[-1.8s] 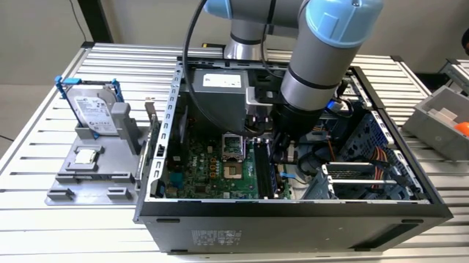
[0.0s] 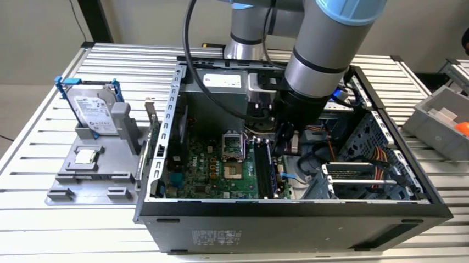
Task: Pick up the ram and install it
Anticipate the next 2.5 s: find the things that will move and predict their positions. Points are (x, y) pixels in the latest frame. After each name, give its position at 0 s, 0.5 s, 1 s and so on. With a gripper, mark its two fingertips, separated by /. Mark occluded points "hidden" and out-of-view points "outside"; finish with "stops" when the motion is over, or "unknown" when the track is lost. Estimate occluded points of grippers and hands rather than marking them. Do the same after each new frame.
gripper: (276, 154)/(276, 154) (276, 152)/(276, 152) (277, 150)/(277, 150) (278, 148)/(278, 148) (278, 146)/(278, 146) (279, 144)/(279, 144)

